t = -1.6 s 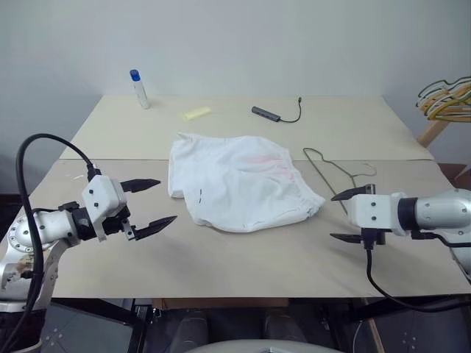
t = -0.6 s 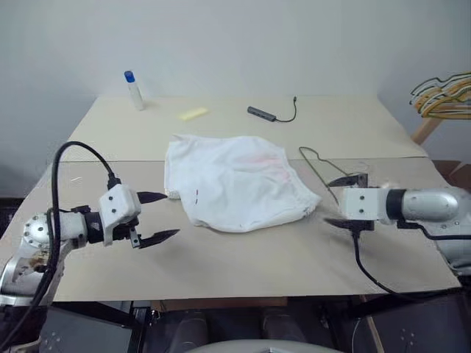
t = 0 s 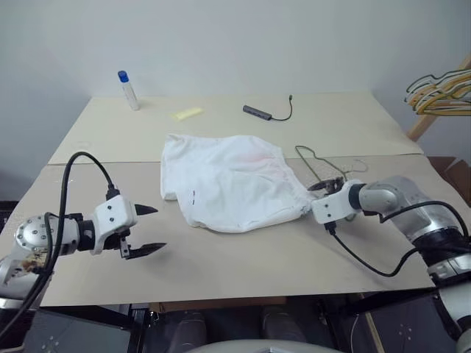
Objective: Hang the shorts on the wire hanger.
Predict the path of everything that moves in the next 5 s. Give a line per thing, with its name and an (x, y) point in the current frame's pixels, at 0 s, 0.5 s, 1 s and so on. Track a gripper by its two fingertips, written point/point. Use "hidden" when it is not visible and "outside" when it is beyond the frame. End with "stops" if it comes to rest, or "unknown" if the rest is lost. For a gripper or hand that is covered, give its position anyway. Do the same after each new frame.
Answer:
white shorts: (231, 182) (229, 183) (227, 183) (226, 183) (225, 183) (222, 187) (214, 209) (209, 226) (207, 232) (207, 232) (197, 238)
green wire hanger: (332, 176) (329, 176) (326, 175) (324, 175) (324, 175) (323, 174) (325, 175) (329, 176) (331, 176) (331, 176) (317, 173)
left gripper: (158, 211)/(167, 243) (173, 206)/(181, 237) (188, 201)/(196, 231) (198, 202)/(204, 228) (193, 210)/(197, 223) (181, 225)/(184, 229) (158, 268)/(161, 274) (143, 294)/(142, 306) (132, 277)/(112, 313) (174, 203)/(174, 243) (193, 202)/(190, 244)
right gripper: (308, 189)/(310, 209) (307, 194)/(309, 208) (306, 199)/(308, 207) (305, 201)/(307, 206) (305, 201)/(307, 205) (304, 205)/(306, 209) (300, 226)/(302, 231) (296, 238)/(300, 247) (292, 227)/(305, 262) (322, 190)/(310, 197) (319, 196)/(313, 199)

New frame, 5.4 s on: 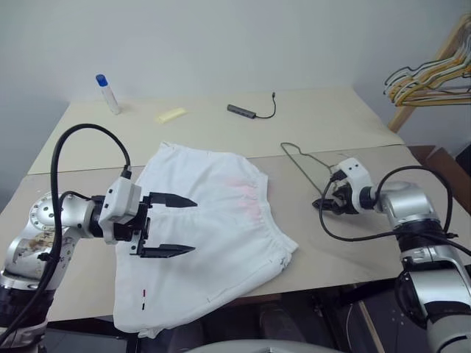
green wire hanger: (317, 173) (312, 175) (297, 151) (249, 110) (235, 101) (234, 102) (226, 103) (197, 99) (212, 102) (212, 102) (232, 103)
left gripper: (198, 205)/(196, 248) (202, 198)/(202, 241) (209, 158)/(227, 182) (223, 120)/(239, 119) (216, 99)/(223, 96) (212, 96)/(216, 95) (208, 94)/(212, 93) (156, 86)/(160, 88) (172, 92)/(176, 93) (173, 93)/(178, 95) (178, 105)/(185, 113)
right gripper: (314, 201)/(312, 204) (326, 198)/(325, 201) (311, 182)/(310, 185) (273, 162)/(272, 165) (264, 158)/(263, 161) (264, 160)/(262, 163) (275, 148)/(255, 176) (288, 179)/(286, 201) (260, 194)/(261, 216) (251, 201)/(249, 214) (259, 207)/(257, 211)

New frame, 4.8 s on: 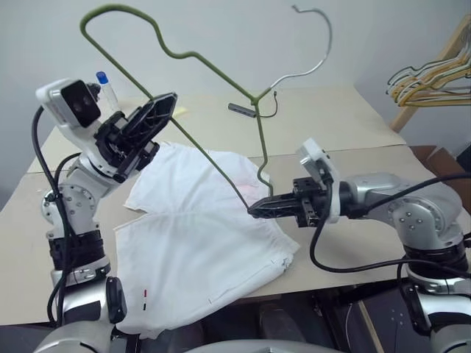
white shorts: (197, 238) (197, 238) (197, 238) (197, 238) (199, 238) (198, 238) (205, 234) (210, 230) (206, 230) (196, 236) (190, 242)
green wire hanger: (210, 101) (263, 106) (321, 176) (323, 208) (314, 215) (305, 209) (290, 202) (282, 187) (260, 173) (231, 175) (220, 185)
left gripper: (173, 93)/(177, 96) (186, 123)/(198, 140) (205, 159)/(215, 189) (205, 171)/(214, 203) (203, 175)/(213, 207) (208, 176)/(218, 209) (209, 178)/(221, 209) (210, 179)/(222, 211) (190, 143)/(203, 180) (178, 133)/(183, 173) (190, 158)/(187, 190)
right gripper: (249, 209)/(247, 213) (273, 205)/(272, 208) (333, 244)/(332, 247) (341, 260)/(341, 263) (338, 266)/(338, 269) (332, 261)/(331, 264) (320, 249)/(320, 252) (311, 235)/(311, 238) (297, 220)/(297, 223) (282, 213)/(282, 216) (276, 213)/(275, 216)

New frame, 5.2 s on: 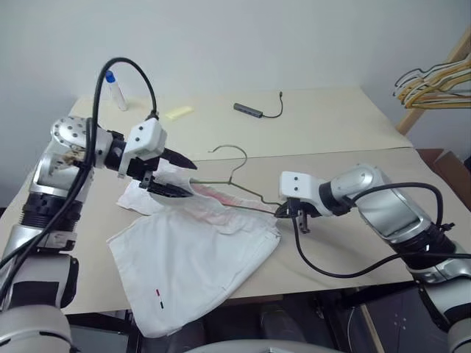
white shorts: (189, 243) (188, 243) (186, 243) (181, 240) (178, 239) (183, 239) (195, 238) (207, 235) (214, 221) (218, 221) (218, 222)
green wire hanger: (219, 188) (218, 188) (213, 179) (206, 154) (208, 146) (205, 154) (203, 165) (204, 169) (205, 163) (211, 162) (213, 161)
left gripper: (197, 168)/(194, 195) (196, 178)/(197, 190) (191, 172)/(194, 180) (179, 153)/(184, 162) (179, 148)/(184, 156) (175, 156)/(181, 165) (171, 164)/(177, 173) (172, 167)/(177, 175) (177, 160)/(180, 168) (181, 157)/(185, 166) (184, 157)/(187, 166)
right gripper: (275, 213)/(274, 216) (276, 210)/(274, 215) (283, 192)/(277, 205) (299, 175)/(287, 194) (261, 210)/(249, 223) (263, 210)/(261, 213) (275, 197)/(274, 200) (284, 182)/(283, 185) (266, 160)/(266, 163) (258, 157)/(255, 176) (254, 161)/(250, 177)

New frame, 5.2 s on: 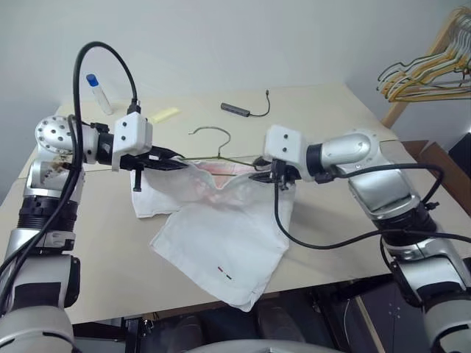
white shorts: (219, 223) (219, 223) (218, 223) (217, 223) (217, 224) (218, 222) (222, 220) (224, 219) (224, 218) (233, 212) (282, 195)
green wire hanger: (213, 161) (213, 161) (213, 161) (212, 162) (210, 162) (210, 165) (213, 163) (215, 162) (217, 161) (235, 153) (318, 135)
left gripper: (185, 157)/(188, 166) (184, 157)/(188, 166) (184, 158)/(187, 167) (182, 159)/(186, 167) (181, 159)/(185, 168) (180, 161)/(184, 169) (183, 160)/(187, 168) (186, 159)/(189, 168) (186, 155)/(189, 168) (183, 131)/(188, 166) (185, 113)/(196, 151)
right gripper: (252, 163)/(249, 177) (253, 165)/(250, 175) (257, 158)/(252, 175) (269, 168)/(265, 179) (280, 178)/(279, 183) (282, 168)/(280, 175) (273, 162)/(269, 179) (265, 161)/(260, 179) (261, 166)/(255, 175) (277, 165)/(271, 174) (346, 163)/(341, 168)

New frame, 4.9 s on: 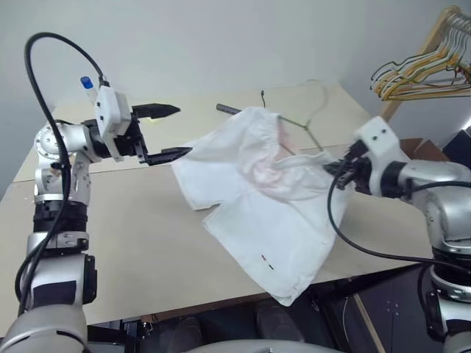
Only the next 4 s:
white shorts: (265, 197) (350, 185) (415, 178) (424, 175) (423, 177) (422, 178) (422, 178) (439, 195) (453, 208)
green wire hanger: (294, 136) (390, 132) hidden hidden hidden hidden hidden hidden hidden
left gripper: (180, 110)/(193, 149) (198, 120)/(208, 158) (200, 112)/(213, 151) (204, 116)/(217, 156) (206, 120)/(216, 161) (205, 119)/(215, 162) (198, 118)/(211, 157) (175, 145)/(193, 179) (157, 168)/(178, 196)
right gripper: (327, 163)/(323, 168) (400, 165)/(396, 171) outside outside outside outside outside outside (312, 174)/(299, 201)

